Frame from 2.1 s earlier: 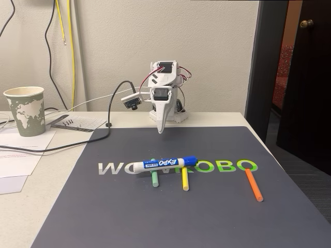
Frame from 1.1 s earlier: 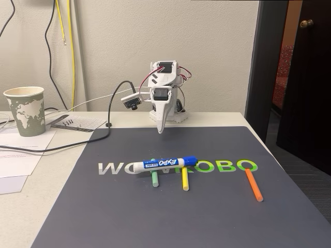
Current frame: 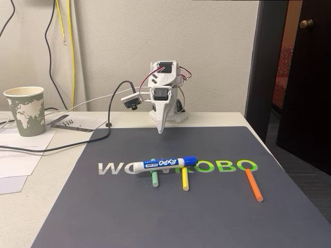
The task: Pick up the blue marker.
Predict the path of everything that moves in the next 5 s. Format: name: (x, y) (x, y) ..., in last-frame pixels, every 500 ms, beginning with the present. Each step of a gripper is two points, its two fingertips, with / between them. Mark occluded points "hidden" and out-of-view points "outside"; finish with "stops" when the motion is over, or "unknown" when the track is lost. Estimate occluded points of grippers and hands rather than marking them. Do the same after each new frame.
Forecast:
gripper: (159, 133)/(159, 133) (159, 133)/(159, 133) (159, 133)/(159, 133) (159, 133)/(159, 132) (159, 129)/(158, 125) (160, 108)/(160, 106) (160, 118)/(161, 118) (160, 131)/(160, 132) (159, 131)/(161, 133) (160, 130)/(165, 134) (149, 125)/(152, 130)

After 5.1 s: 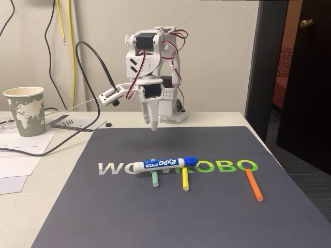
gripper: (147, 125)/(151, 130) (173, 130)/(175, 131) (193, 132)/(196, 133) (197, 140)/(204, 143) (195, 140)/(205, 145) (189, 133)/(198, 139) (188, 126)/(198, 133) (190, 129)/(203, 139) (188, 127)/(202, 137) (176, 116)/(189, 126) (173, 116)/(186, 126)

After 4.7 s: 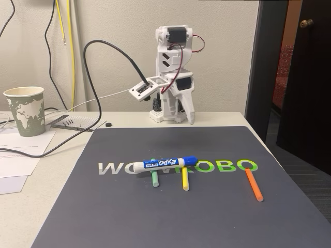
gripper: (174, 116)/(187, 126) (179, 118)/(194, 127) (199, 129)/(214, 136) (202, 138)/(217, 145) (199, 135)/(214, 145) (175, 129)/(184, 141) (163, 131)/(166, 139) (162, 141)/(165, 146) (167, 148)/(171, 155) (171, 154)/(178, 164) (174, 157)/(183, 170)

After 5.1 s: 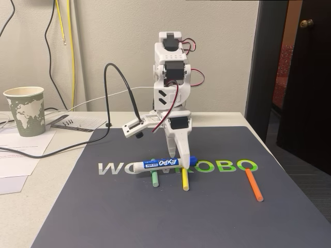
blue Expo marker: (165, 164) (165, 164) (165, 163) (163, 160) (163, 158) (163, 157) (157, 128) (147, 79) (137, 31) (142, 43) (145, 46)
gripper: (174, 157)/(183, 171) (175, 157)/(184, 173) (174, 159)/(180, 168) (174, 158)/(177, 162) (175, 158)/(177, 161) (175, 159)/(177, 161) (173, 138)/(173, 140) (166, 92)/(165, 89) (150, 45)/(149, 41) (157, 56)/(156, 53) (160, 56)/(159, 53)

